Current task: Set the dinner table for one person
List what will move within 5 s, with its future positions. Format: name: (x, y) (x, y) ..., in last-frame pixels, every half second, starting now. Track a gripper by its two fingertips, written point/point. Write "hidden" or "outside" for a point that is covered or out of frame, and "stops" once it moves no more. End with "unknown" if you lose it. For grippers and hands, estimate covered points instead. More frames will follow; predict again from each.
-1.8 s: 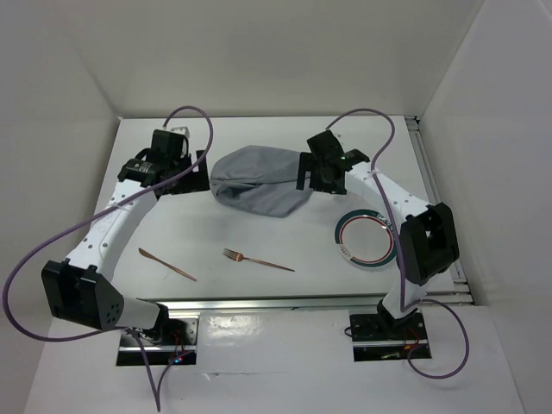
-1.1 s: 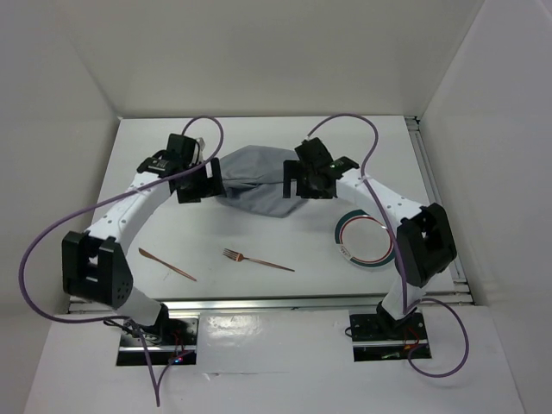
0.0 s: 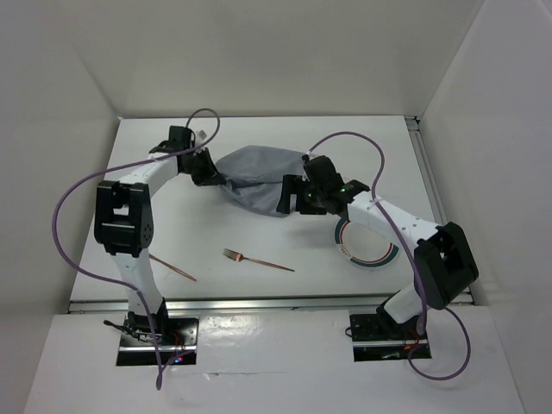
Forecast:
grey cloth placemat: (263, 179) (228, 193) (223, 185) (227, 170) (238, 155) (251, 164) (247, 190) (233, 206) (229, 207) (223, 196) (238, 180)
robot's left gripper: (223, 182)/(223, 182) (215, 162)/(215, 162) (215, 147)/(215, 147) (219, 142)/(219, 142) (214, 90)/(214, 90) (204, 134)/(204, 134) (198, 173)/(198, 173) (173, 189)/(173, 189) (176, 173)/(176, 173) (176, 171)/(176, 171) (184, 163)/(185, 162)
robot's right gripper: (278, 209)/(302, 210) (263, 209)/(286, 215) (241, 233)/(265, 221) (229, 210)/(247, 203) (282, 102)/(282, 102) (283, 158)/(283, 158) (281, 185)/(281, 185) (276, 231)/(292, 222) (266, 214)/(283, 216) (271, 224)/(272, 224) (271, 145)/(272, 146)

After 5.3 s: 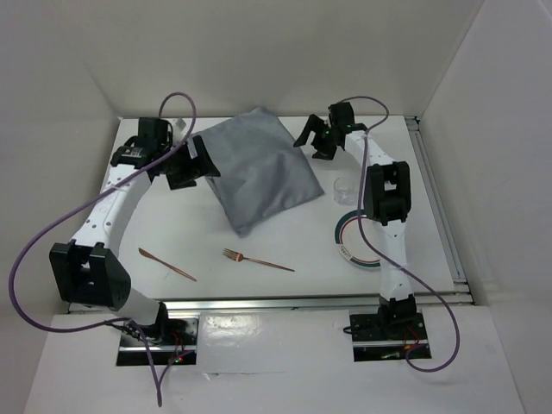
grey cloth placemat: (258, 169) (257, 171) (257, 171) (255, 172) (242, 181) (241, 182) (241, 182) (241, 181) (242, 174) (240, 168) (246, 149)
robot's left gripper: (196, 183)/(218, 173) (192, 176)/(208, 167) (196, 166)/(209, 157) (203, 168)/(203, 168) (183, 222)/(200, 210) (156, 228)/(171, 212) (169, 223)/(179, 213) (177, 213)/(177, 213) (174, 204)/(174, 204) (148, 134)/(148, 134) (151, 113)/(151, 113)
robot's right gripper: (293, 145)/(311, 156) (256, 188)/(276, 190) (242, 229)/(262, 237) (249, 228)/(249, 228) (294, 208)/(314, 213) (284, 207)/(303, 213) (296, 231)/(312, 245) (294, 210)/(307, 225) (301, 206)/(301, 206) (317, 145)/(317, 145) (323, 113)/(323, 113)

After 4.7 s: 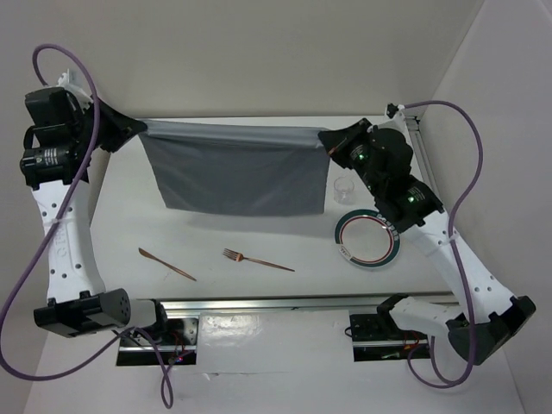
grey cloth placemat: (239, 167) (250, 137) (257, 163) (261, 188) (262, 193) (262, 193) (260, 195) stops
robot's left gripper: (142, 124)/(142, 124) (163, 101)/(163, 101) (183, 148)/(183, 148) (169, 211)/(189, 195) (195, 198)/(196, 198) (201, 225)/(201, 225) (196, 226)/(196, 226) (189, 206)/(194, 202) (194, 195)/(204, 190) (292, 245)/(308, 243) (330, 256)/(347, 249)
robot's right gripper: (324, 133)/(324, 133) (323, 102)/(323, 102) (323, 140)/(323, 140) (308, 204)/(325, 213) (319, 206)/(319, 206) (321, 225)/(321, 225) (316, 226)/(316, 226) (308, 201)/(321, 205) (349, 221)/(361, 229) (352, 182)/(370, 196) (381, 169)/(403, 185)

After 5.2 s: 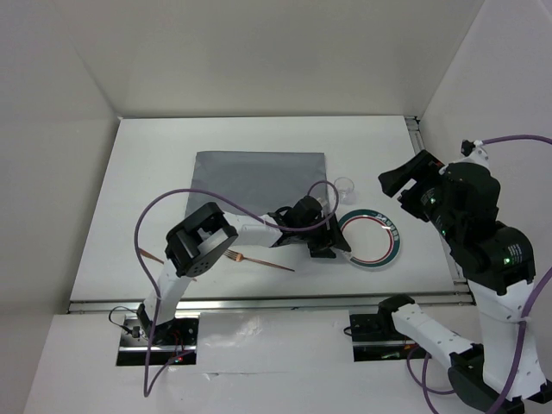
green-rimmed white plate: (367, 238) (374, 239) (336, 216) (267, 171) (262, 188) (261, 191) stops
clear drinking glass: (343, 191) (343, 191) (343, 191) (343, 191) (343, 191) (343, 191) (343, 191) (343, 191) (336, 165) (309, 156) (307, 162)
robot's left gripper: (335, 257)/(350, 250) (350, 249)/(350, 249) (348, 242)/(348, 242) (247, 186)/(247, 186) (240, 202)/(240, 202) (239, 205)/(240, 204) (224, 208)/(244, 194) (208, 187)/(231, 174) (202, 198)/(226, 186) (184, 207)/(210, 195) (179, 221)/(206, 209)
robot's right gripper: (381, 174)/(403, 189) (387, 178)/(409, 194) (387, 180)/(408, 196) (378, 179)/(400, 195) (370, 181)/(391, 196) (354, 187)/(380, 203) (352, 190)/(370, 203) (346, 188)/(358, 196) (348, 172)/(348, 172) (317, 154)/(318, 154) (311, 161)/(320, 164)

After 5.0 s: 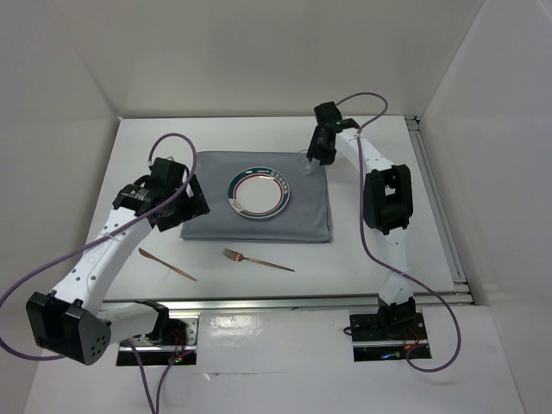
copper knife: (166, 264) (166, 264) (166, 264) (169, 262) (162, 248) (200, 205) (216, 196) (221, 197) (290, 205) (305, 205) (308, 204)
robot's left gripper: (179, 222)/(206, 211) (166, 244)/(190, 229) (165, 278)/(181, 261) (177, 270)/(181, 265) (160, 236)/(160, 236) (200, 209)/(200, 209) (216, 205)/(216, 205) (218, 205)/(218, 205) (289, 221)/(289, 221) (306, 218)/(306, 218) (309, 214)/(309, 214)
robot's right gripper: (310, 160)/(321, 163) (310, 143)/(331, 150) (322, 157)/(344, 165) (321, 169)/(344, 177) (323, 168)/(346, 176) (328, 171)/(351, 179) (335, 185)/(359, 193) (337, 186)/(361, 195) (341, 188)/(365, 198) (347, 190)/(372, 200) (350, 191)/(374, 201)

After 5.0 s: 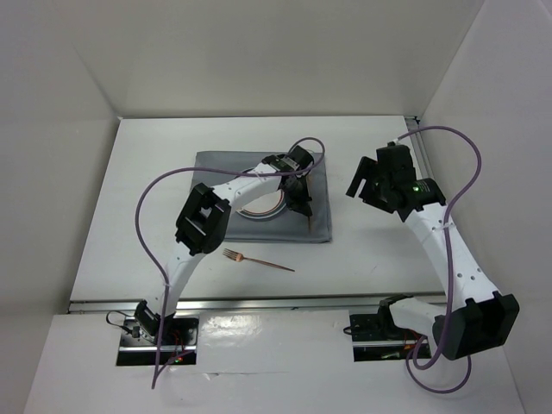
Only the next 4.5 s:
copper fork: (257, 260) (257, 260) (257, 260) (257, 260) (257, 261) (259, 261) (253, 261) (240, 236) (226, 207) (221, 196)
robot's left gripper: (309, 214)/(309, 214) (300, 213)/(313, 209) (297, 205)/(298, 205) (247, 255)/(264, 244) (253, 265)/(268, 252) (256, 266)/(264, 258) (254, 263)/(254, 263) (217, 200)/(217, 200) (216, 191)/(216, 191) (220, 194)/(220, 194)

